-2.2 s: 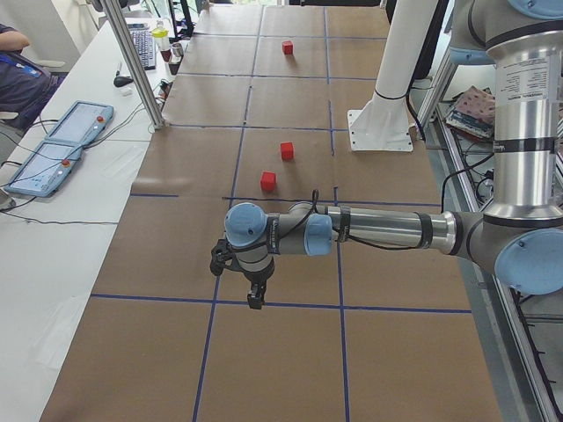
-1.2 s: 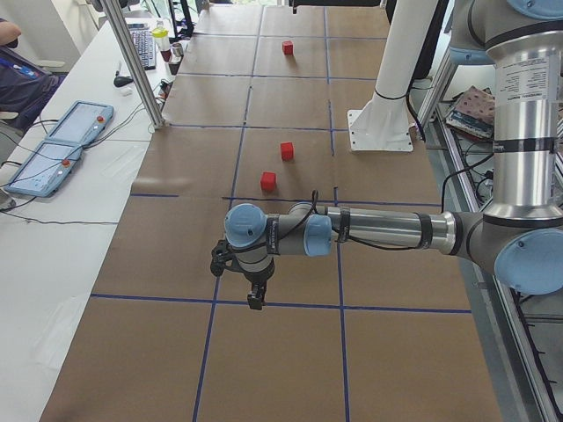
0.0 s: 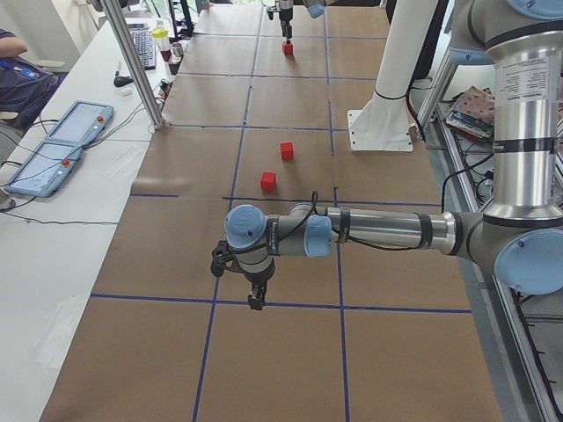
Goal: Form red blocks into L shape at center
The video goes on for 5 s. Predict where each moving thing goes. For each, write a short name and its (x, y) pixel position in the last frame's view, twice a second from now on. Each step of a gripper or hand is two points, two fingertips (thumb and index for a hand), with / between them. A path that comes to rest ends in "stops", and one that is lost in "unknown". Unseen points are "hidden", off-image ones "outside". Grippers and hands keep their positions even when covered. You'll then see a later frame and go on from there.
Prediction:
red cube: (288, 47) (287, 46) (286, 45) (285, 44) (278, 47) (277, 72) (277, 101) (280, 109) (283, 117) (287, 124) (287, 125)
robot's right gripper: (289, 48)/(285, 41) (291, 53)/(288, 45) (292, 56)/(289, 50) (290, 54)/(287, 50) (282, 52)/(280, 47) (279, 78)/(279, 72) (280, 106)/(281, 99) (284, 126)/(285, 119) (288, 132)/(289, 124) stops

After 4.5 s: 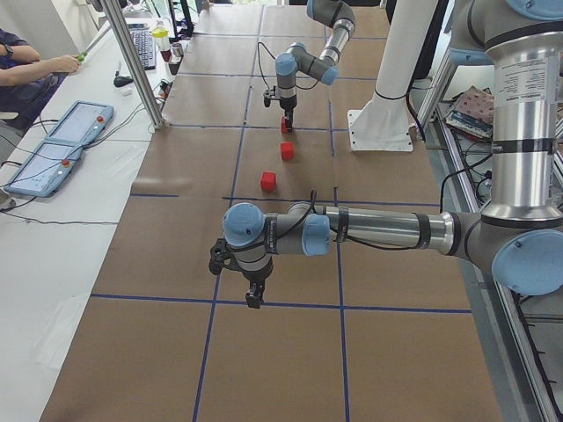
hand on the left: (77, 58)/(81, 63) (83, 59)/(86, 64) (56, 61)/(60, 67) (13, 62)/(16, 70) (11, 80)/(15, 87) (12, 82)/(17, 89) (14, 83)/(18, 91) (13, 89)/(14, 99) stops
hand on the right: outside (24, 82)/(18, 85) (23, 67)/(22, 71) (22, 44)/(28, 50) outside outside (4, 98)/(7, 106) stops
robot's left gripper: (259, 301)/(267, 270) (259, 301)/(267, 270) (259, 300)/(266, 269) (257, 297)/(265, 267) (239, 286)/(252, 258) (223, 268)/(237, 241) (231, 229)/(244, 206) (252, 184)/(259, 164) (277, 164)/(275, 147) (290, 155)/(286, 139) (290, 158)/(286, 143)
robot's right gripper: (289, 133)/(290, 125) (289, 133)/(290, 121) (272, 111)/(274, 100) (252, 72)/(253, 63) (252, 36)/(250, 29) (269, 14)/(264, 7) (293, 4)/outside (296, 3)/outside stops

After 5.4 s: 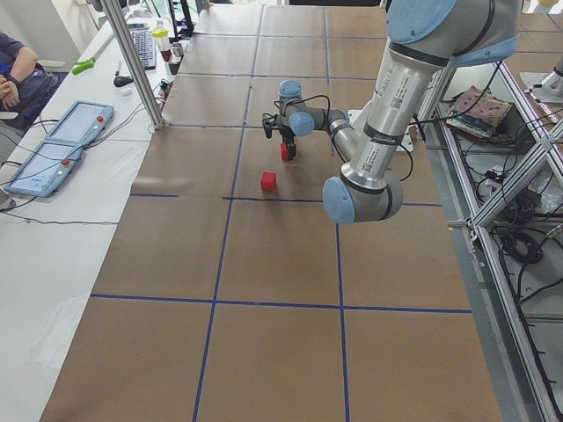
red cube: (287, 151) (283, 147) (279, 143) (272, 134) (265, 125) (264, 121) (267, 122) (270, 123) (272, 124) stops
hand on the left: (12, 91)/(12, 102) (12, 88)/(12, 97) (11, 85)/(12, 92) (10, 83)/(12, 90) (10, 82)/(12, 89) (10, 81)/(12, 88) (9, 80)/(13, 87) stops
hand on the right: (3, 98)/(6, 108) (5, 100)/(10, 109) (8, 101)/(14, 110) (9, 101)/(15, 111) stops
robot's left gripper: (290, 161)/(285, 146) (288, 159)/(285, 149) (282, 155)/(280, 146) (270, 141)/(270, 132) (263, 130)/(263, 122) (265, 129)/(265, 121) (268, 130)/(268, 122) (271, 130)/(271, 122) stops

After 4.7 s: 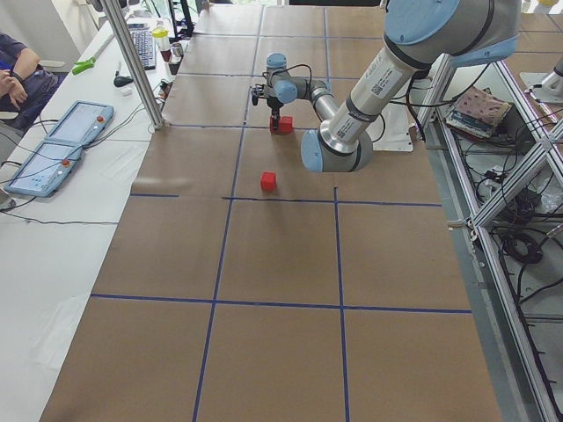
robot's left gripper: (275, 131)/(275, 123) (275, 131)/(275, 123) (275, 131)/(275, 124) (275, 131)/(275, 124) (275, 131)/(275, 123) (275, 131)/(275, 123) (272, 126)/(273, 113) (261, 131)/(265, 116) (253, 160)/(259, 145) (254, 175)/(261, 159) (259, 180)/(264, 164)

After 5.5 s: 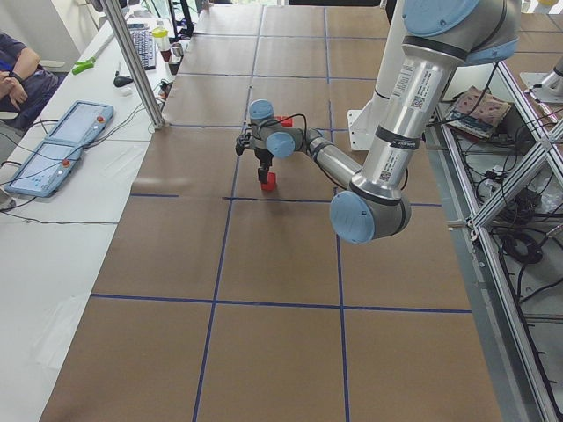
red cube: (268, 181) (268, 181) (268, 181) (268, 171) (267, 156) (266, 140) (269, 137) (273, 133) stops
robot's left gripper: (264, 183)/(269, 166) (265, 186)/(270, 171) (266, 188)/(270, 175) (266, 187)/(269, 177) (264, 172)/(265, 162) (269, 150)/(262, 142) (281, 140)/(269, 138) (281, 137)/(269, 136) stops

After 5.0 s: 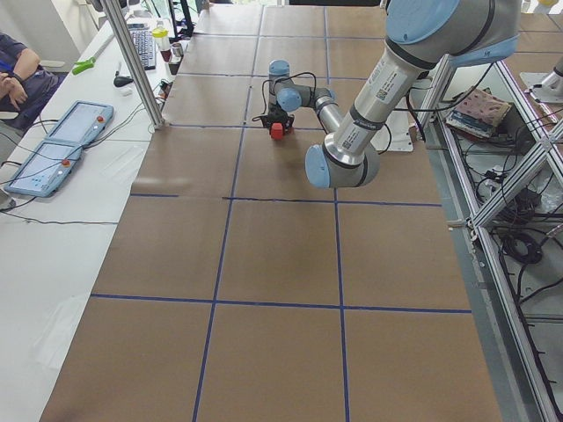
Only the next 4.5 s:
robot's left gripper: (283, 135)/(271, 135) (282, 135)/(271, 135) (282, 136)/(271, 135) (282, 136)/(270, 135) (282, 136)/(269, 134) (286, 130)/(267, 127) (292, 125)/(274, 118) (284, 147)/(274, 133) (257, 177)/(257, 159) (242, 228)/(250, 206)

